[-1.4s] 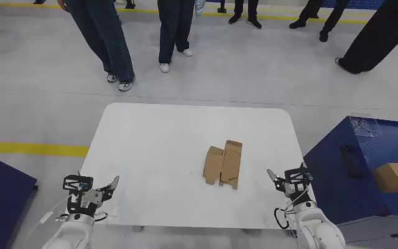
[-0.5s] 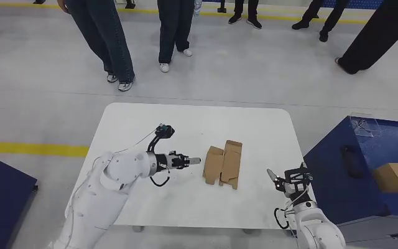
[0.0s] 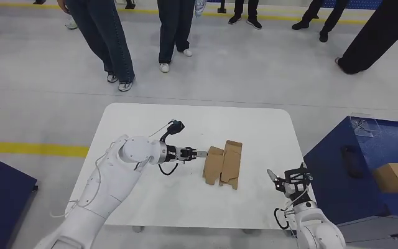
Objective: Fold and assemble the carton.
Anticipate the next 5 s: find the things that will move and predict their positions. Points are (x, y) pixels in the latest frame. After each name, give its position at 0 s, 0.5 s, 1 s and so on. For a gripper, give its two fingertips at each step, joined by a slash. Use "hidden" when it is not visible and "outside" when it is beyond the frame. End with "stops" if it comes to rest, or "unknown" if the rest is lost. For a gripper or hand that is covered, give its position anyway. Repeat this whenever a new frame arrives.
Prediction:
brown cardboard carton: (223, 165) (223, 165) (223, 165) (223, 165) (226, 166) (226, 166) (226, 166) (227, 166) (232, 160) (241, 146) (226, 162)
robot's left gripper: (187, 157)/(208, 154) (196, 152)/(213, 152) (205, 161)/(217, 160) (205, 162)/(216, 162) (207, 168)/(218, 167) (208, 168)/(219, 167) (202, 168)/(221, 166) (207, 169)/(222, 168) (216, 170)/(217, 170) (223, 154)/(223, 154) (205, 174)/(205, 174)
robot's right gripper: (265, 171)/(302, 164) (261, 173)/(296, 168) stops

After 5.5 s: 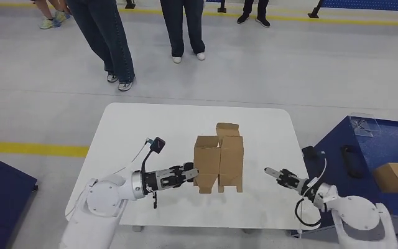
brown cardboard carton: (220, 160) (223, 162) (227, 163) (234, 163) (239, 163) (240, 181) (241, 209) (231, 159) (244, 149) (235, 145) (249, 135)
robot's left gripper: (199, 171)/(199, 171) (201, 171)/(201, 171) (203, 171)/(203, 171) (166, 164)/(159, 163) (164, 166)/(156, 165) stops
robot's right gripper: (265, 169)/(279, 175) (246, 166)/(243, 176) (237, 166)/(237, 167) (242, 166)/(242, 166) (265, 165)/(264, 165) (238, 187)/(238, 186) (253, 201)/(252, 202) (241, 168)/(241, 169) (258, 153)/(257, 153) (248, 160)/(247, 159) (251, 155)/(250, 155)

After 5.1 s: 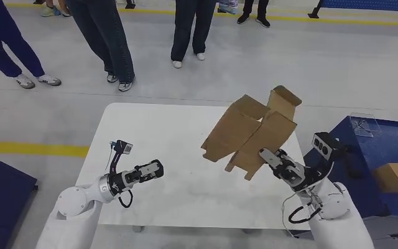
brown cardboard carton: (252, 133) (287, 129) (218, 189) (256, 137) (220, 157) (214, 176) (212, 176) (212, 178) (214, 184) stops
robot's left gripper: (164, 166)/(156, 165) (164, 166)/(156, 165) (164, 166)/(156, 165) (164, 166)/(156, 165) (163, 161)/(155, 164) (190, 164)/(194, 183) (201, 167)/(202, 172) (199, 175)/(199, 176) (203, 181)/(203, 182) (202, 179)/(202, 179) (203, 183)/(203, 183)
robot's right gripper: (260, 150)/(260, 150) (269, 137)/(270, 136) (234, 177)/(234, 177) (250, 150)/(250, 149) (230, 165)/(230, 165) (227, 183)/(227, 183) (229, 182)/(228, 181) (256, 166)/(248, 152) (252, 157)/(234, 159) (251, 158)/(233, 160) (247, 151)/(228, 164)

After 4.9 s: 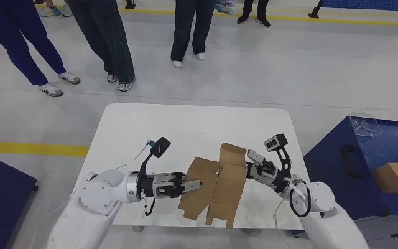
brown cardboard carton: (214, 186) (215, 187) (227, 173) (234, 166) (238, 173) (240, 174) (238, 171) (237, 169) (244, 159) (250, 155) (248, 157)
robot's left gripper: (203, 183)/(203, 183) (204, 184)/(204, 184) (202, 176)/(202, 190) (190, 156)/(201, 199) (221, 182)/(229, 236) (230, 185)/(237, 237) (229, 181)/(238, 232) (221, 175)/(233, 224) (210, 166)/(222, 216) (195, 149)/(218, 195) (195, 148)/(221, 184)
robot's right gripper: (250, 151)/(228, 165) (232, 155)/(225, 162) (242, 144)/(242, 144) (248, 145)/(248, 145) (244, 147)/(244, 147) (231, 156)/(231, 156) (228, 160)/(228, 160) (241, 144)/(241, 144) (254, 133)/(254, 133) (258, 124)/(258, 124) (246, 133)/(245, 133)

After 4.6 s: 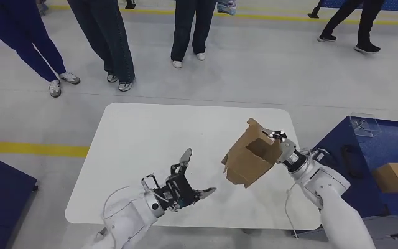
brown cardboard carton: (251, 154) (247, 157) (243, 161) (236, 160) (225, 155) (215, 150) (216, 151) (220, 154) (224, 156) (229, 166) (236, 174)
robot's left gripper: (192, 149)/(216, 191) (197, 147)/(222, 182) (209, 146)/(230, 175) (217, 150)/(229, 165) (225, 160)/(225, 161) (207, 143)/(208, 143) (209, 140)/(210, 140) (214, 147)/(214, 147) (213, 149)/(213, 149) (221, 159)/(221, 159) (226, 166)/(226, 166)
robot's right gripper: (255, 126)/(255, 127) (245, 133)/(245, 133) (241, 136)/(241, 136) (238, 138)/(238, 139) (248, 128)/(229, 157) (277, 114)/(247, 148) (309, 137)/(269, 146) (291, 172)/(261, 158) (297, 175)/(260, 165) (291, 157)/(253, 169) (277, 149)/(244, 174)

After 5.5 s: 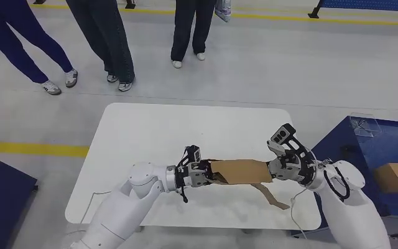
brown cardboard carton: (241, 174) (241, 170) (234, 161) (234, 162) (242, 164) (247, 165) (250, 162) (244, 165) (244, 166) stops
robot's left gripper: (230, 170)/(230, 170) (230, 170)/(230, 170) (225, 178)/(225, 152) (223, 180)/(222, 149) (214, 162)/(205, 133) (220, 160)/(203, 141) (223, 159)/(209, 139) (230, 159)/(215, 143) (228, 156)/(222, 143) (228, 155)/(222, 147) (223, 151)/(219, 144)
robot's right gripper: (269, 142)/(243, 171) (252, 151)/(243, 164) (247, 156)/(247, 156) (247, 156)/(247, 156) (260, 159)/(259, 159) (262, 166)/(261, 166) (266, 161)/(266, 161) (259, 166)/(259, 166) stops

